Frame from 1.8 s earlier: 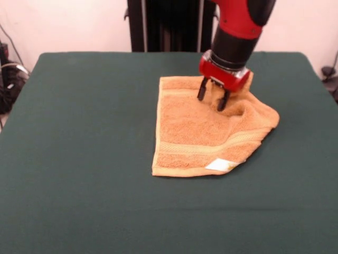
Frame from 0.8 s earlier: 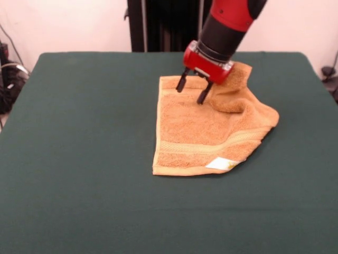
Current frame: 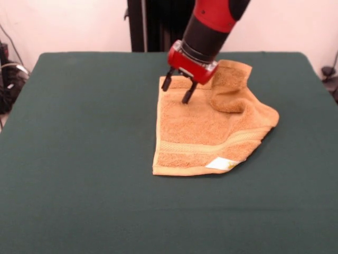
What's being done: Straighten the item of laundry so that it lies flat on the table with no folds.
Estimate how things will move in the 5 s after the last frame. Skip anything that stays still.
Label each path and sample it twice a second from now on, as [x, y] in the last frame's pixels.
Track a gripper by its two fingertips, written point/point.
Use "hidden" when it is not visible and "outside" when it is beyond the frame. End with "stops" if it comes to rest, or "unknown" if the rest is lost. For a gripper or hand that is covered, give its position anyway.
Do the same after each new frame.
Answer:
orange towel: [208, 121] [208, 121] [208, 121] [208, 121] [208, 121] [208, 121] [207, 125] [202, 137] [185, 161] [180, 170] [173, 171]
gripper: [184, 101]/[169, 92] [177, 101]/[162, 91] [166, 103]/[150, 94] [159, 96]/[143, 87] [167, 111]/[149, 103] [199, 141]/[180, 134] [223, 167]/[203, 161] [209, 186]/[188, 179] [169, 212]/[159, 208] [153, 222]/[153, 222] [152, 221]/[152, 221]

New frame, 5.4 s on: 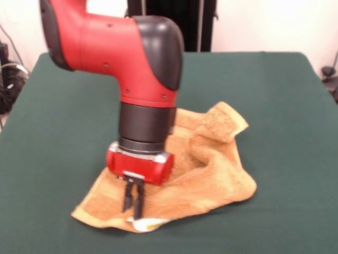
orange towel: [168, 171] [141, 163] [132, 160] [147, 155] [173, 147] [191, 141] [185, 135] [154, 128] [131, 126] [133, 126] [139, 127]
gripper: [134, 217]/[134, 217] [83, 193]/[83, 193] [74, 186]/[74, 186] [95, 173]/[95, 173] [137, 152]/[137, 152] [150, 135]/[150, 135] [138, 127]/[138, 127] [87, 118]/[87, 118] [58, 113]/[58, 113] [73, 112]/[73, 112] [99, 117]/[88, 108]

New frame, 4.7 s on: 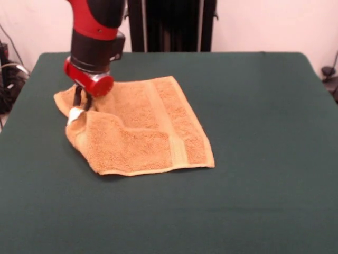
orange towel: [135, 126] [142, 127] [140, 127] [136, 126] stops
gripper: [81, 113]/[79, 111] [99, 117]/[88, 108] [95, 119]/[83, 109] [84, 112]/[72, 103] [70, 101]/[57, 90] [59, 82]/[46, 71] [85, 87]/[68, 76] [122, 105]/[103, 95] [130, 130]/[112, 121] [137, 144]/[121, 135] [147, 143]/[131, 134]

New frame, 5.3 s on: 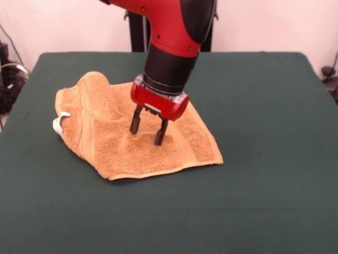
orange towel: [135, 126] [135, 126] [135, 126] [135, 126] [134, 127] [134, 128] [135, 129] [136, 129] [141, 129] [152, 129] [169, 130]
gripper: [153, 143]/[136, 134] [159, 142]/[142, 133] [155, 137]/[139, 127] [155, 138]/[139, 129] [155, 146]/[140, 137] [153, 148]/[144, 142] [148, 146]/[148, 146] [149, 145]/[149, 145] [156, 142]/[156, 142] [172, 141]/[172, 141] [183, 140]/[183, 140]

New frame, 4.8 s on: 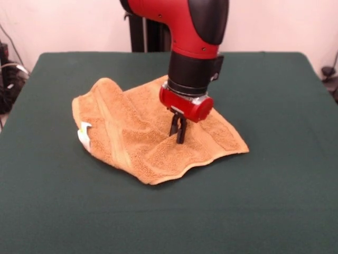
orange towel: [155, 129] [189, 131] [210, 133] [181, 137] [154, 149] [147, 152] [147, 152] [149, 152] [150, 153] [137, 168] [137, 168]
gripper: [178, 141]/[178, 141] [221, 138]/[221, 138] [243, 137]/[226, 128] [157, 143]/[144, 132] [53, 167]/[43, 155] [49, 175]/[37, 162] [50, 175]/[38, 163] [59, 166]/[47, 154] [57, 134]/[43, 122] [48, 130]/[32, 118] [44, 134]/[28, 122]

